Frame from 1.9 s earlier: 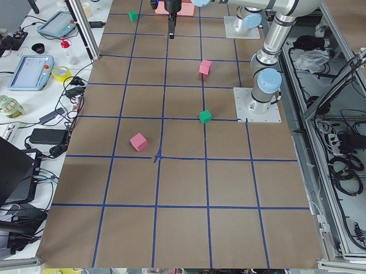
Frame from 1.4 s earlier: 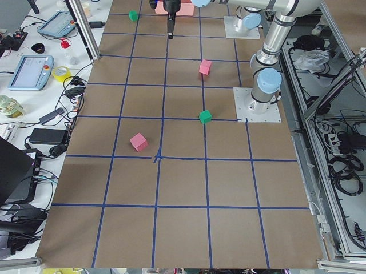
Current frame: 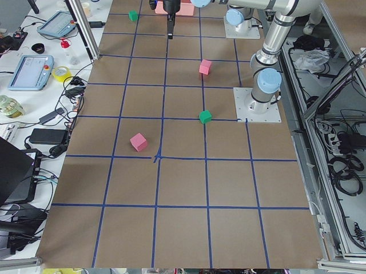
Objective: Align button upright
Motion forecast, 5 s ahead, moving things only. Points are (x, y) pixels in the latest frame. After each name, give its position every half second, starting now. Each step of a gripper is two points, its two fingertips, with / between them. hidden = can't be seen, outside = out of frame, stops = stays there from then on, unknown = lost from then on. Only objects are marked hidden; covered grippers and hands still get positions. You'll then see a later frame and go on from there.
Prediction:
robot's right gripper: outside outside (169, 2)/outside (170, 3)/outside (171, 5)/outside (172, 6)/(173, 0) (173, 6)/(174, 1) (173, 6)/(174, 3) (172, 2)/outside outside outside

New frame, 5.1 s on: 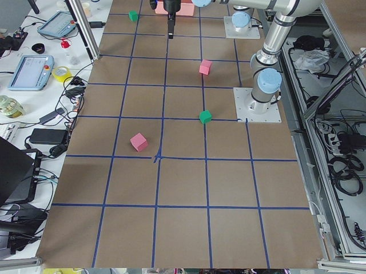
yellow-capped push button: hidden hidden (162, 28) (164, 38) (165, 47) (167, 56) stops
robot's right gripper: outside (156, 7)/(157, 4) (157, 30)/(159, 26) (159, 47)/(161, 43) (162, 55)/(163, 52) (163, 57)/(164, 54) (164, 58)/(165, 54) (164, 58)/(166, 53) (163, 54)/(165, 46) (164, 32)/(165, 24) (170, 1)/outside

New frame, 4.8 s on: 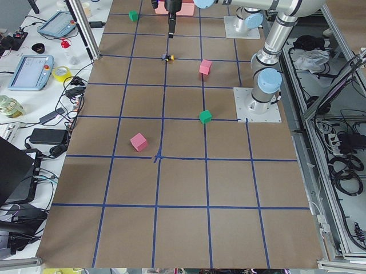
robot's left gripper: (171, 39)/(170, 27) (170, 38)/(170, 27) (170, 38)/(170, 27) (170, 38)/(170, 27) (169, 38)/(168, 27) (165, 38)/(166, 28) (170, 44)/(170, 34) (171, 48)/(171, 38) (172, 53)/(171, 43) (173, 57)/(172, 47) (173, 60)/(172, 50)
robot's right gripper: (168, 10)/(169, 2) outside stops

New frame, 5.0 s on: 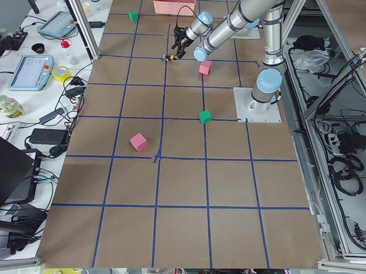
yellow-capped push button: (168, 58) (168, 58) (168, 58) (168, 58) (166, 53) (165, 47) (166, 44) hidden hidden hidden hidden
robot's left gripper: (173, 60)/(172, 50) (172, 63)/(170, 53) (172, 63)/(171, 54) (170, 61)/(170, 57) (169, 57)/(169, 53) (167, 49)/(167, 45) (170, 44)/(168, 40) (170, 42)/(166, 39) (171, 47)/(167, 44) (171, 52)/(167, 50) (172, 51)/(167, 49)

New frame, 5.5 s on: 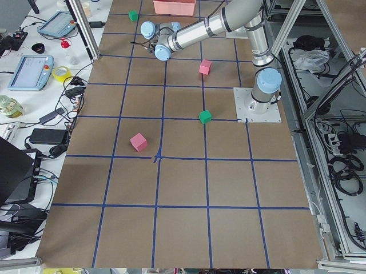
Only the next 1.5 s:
robot's left gripper: (172, 50)/(164, 46) (166, 42)/(157, 35) (167, 31)/(159, 20) (171, 33)/(170, 21)

